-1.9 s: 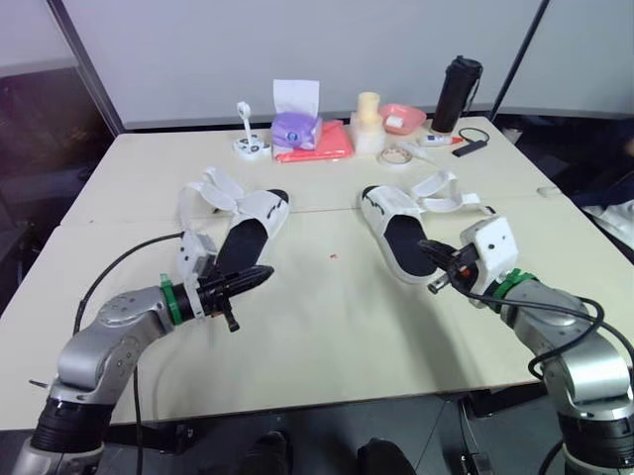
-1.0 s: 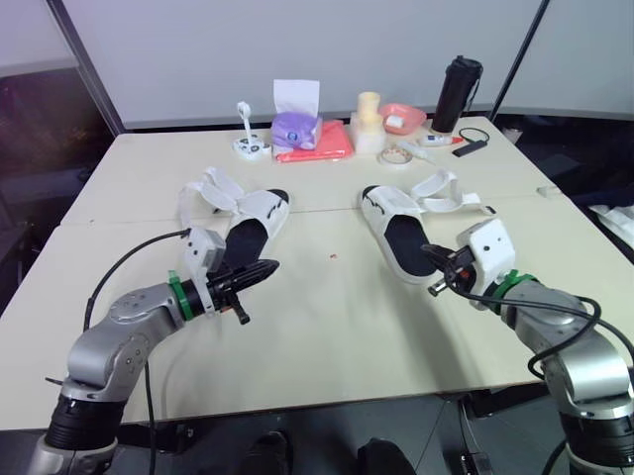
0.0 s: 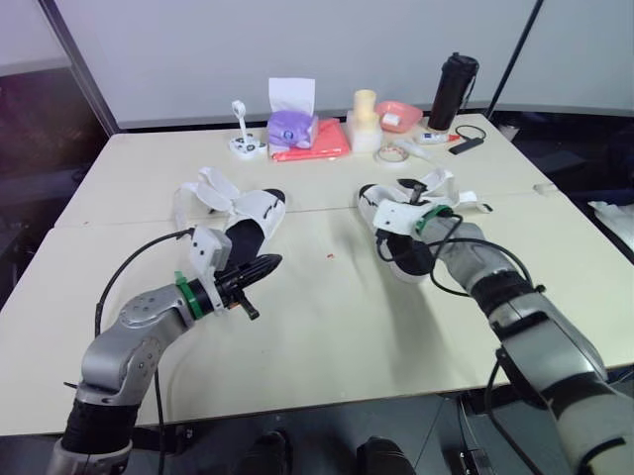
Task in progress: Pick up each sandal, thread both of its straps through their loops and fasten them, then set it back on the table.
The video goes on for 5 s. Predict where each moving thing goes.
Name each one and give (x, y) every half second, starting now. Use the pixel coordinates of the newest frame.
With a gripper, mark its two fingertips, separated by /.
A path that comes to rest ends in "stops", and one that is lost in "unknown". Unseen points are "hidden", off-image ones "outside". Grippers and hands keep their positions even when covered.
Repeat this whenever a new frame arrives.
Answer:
white sandal with black insole: (399, 230) (392, 227) (381, 222) (376, 283) (366, 286) (366, 292) (366, 292) (373, 292) stops
left gripper: (281, 258)/(280, 255) (281, 257)/(280, 254) (284, 254)/(283, 251) (286, 243)/(285, 240) (292, 251)/(291, 248) (294, 280)/(293, 277) (308, 286)/(307, 283) (337, 291)/(337, 288) (341, 292)/(341, 289) stops
right gripper: (398, 181)/(390, 214) (388, 198)/(387, 206) (369, 194)/(369, 202) (352, 271)/(355, 276) (343, 275)/(349, 284) (345, 260)/(363, 287) (393, 243)/(394, 293) (405, 241)/(381, 271) (366, 224)/(363, 237) (352, 205)/(357, 211) (354, 185)/(359, 192)

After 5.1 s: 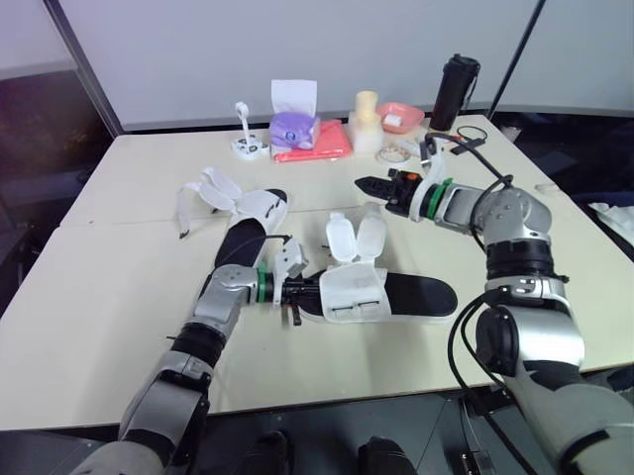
right gripper: (355, 181)/(360, 188) (360, 192)/(365, 197) (360, 195)/(364, 198) (351, 184)/(354, 187) (342, 174)/(344, 176) (343, 203)/(345, 197) (336, 277)/(339, 253) (332, 339)/(338, 301) (345, 354)/(360, 323) (331, 344)/(341, 333) (327, 321)/(331, 321)

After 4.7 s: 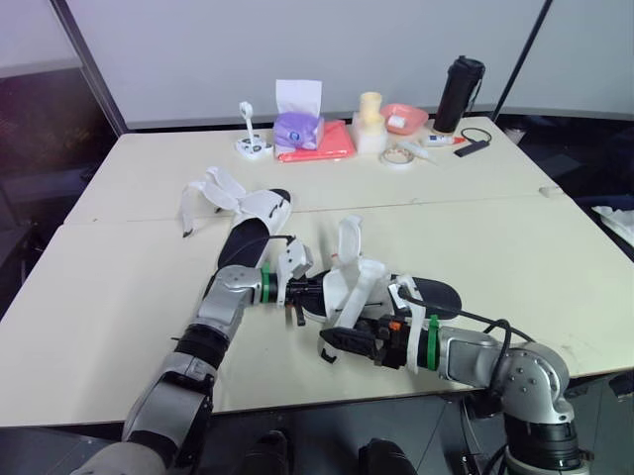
right gripper: (319, 333)/(323, 333) (333, 312)/(336, 313) (347, 291)/(350, 292) (360, 271)/(362, 272) (364, 261)/(366, 262) (365, 266)/(367, 267) (367, 271)/(369, 271) (367, 277)/(369, 276) (363, 285)/(365, 284) (384, 304)/(385, 280) (397, 330)/(402, 292)

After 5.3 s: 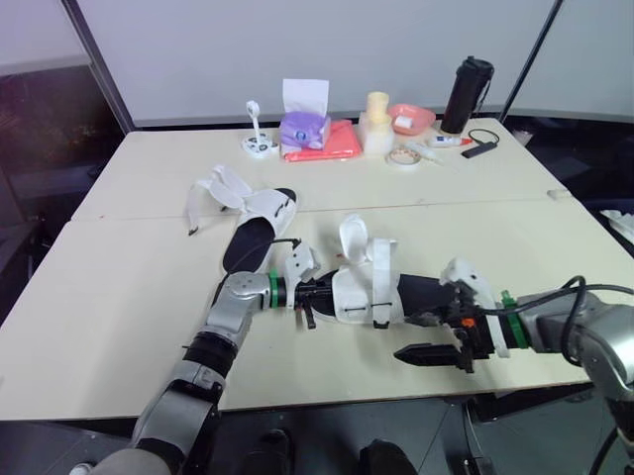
right gripper: (393, 354)/(404, 320) (366, 341)/(379, 317) (371, 325)/(375, 322) (376, 320)/(379, 317) (380, 315)/(382, 312) (373, 293)/(375, 291) (365, 267)/(371, 264) (366, 248)/(379, 241) (367, 229)/(387, 218) (354, 223)/(375, 213) (321, 238)/(331, 236)

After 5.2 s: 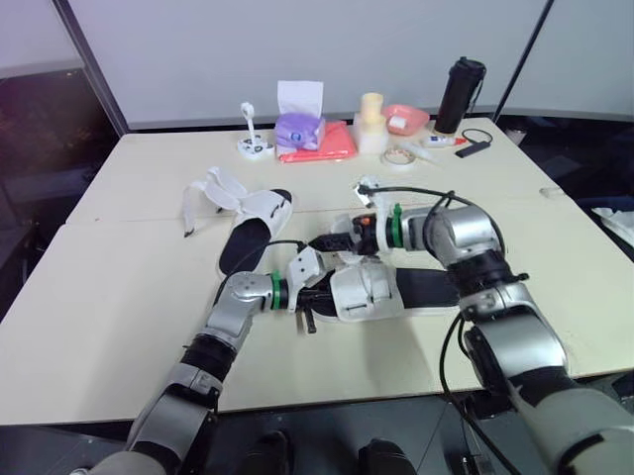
white sandal with black insole: (386, 290) (386, 289) (386, 289) (394, 294) stops
right gripper: (307, 243)/(313, 245) (307, 220)/(310, 221) (310, 202)/(313, 203) (323, 245)/(326, 245) (326, 275)/(330, 275) (331, 328)/(337, 311) (355, 362)/(362, 322) (361, 365)/(370, 329) (341, 351)/(355, 333) (345, 318)/(348, 316) (343, 271)/(346, 271)

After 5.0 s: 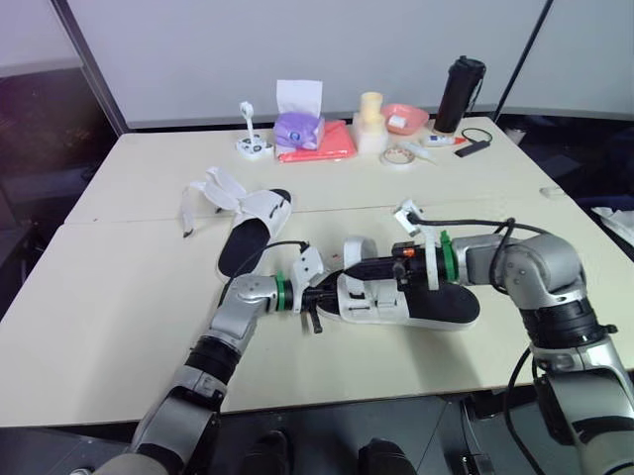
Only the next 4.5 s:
right gripper: (343, 271)/(346, 271) (344, 283)/(347, 282) (344, 285)/(347, 284) (344, 286)/(347, 285) (347, 283)/(349, 282) (349, 279)/(352, 278) (346, 282)/(349, 281) stops

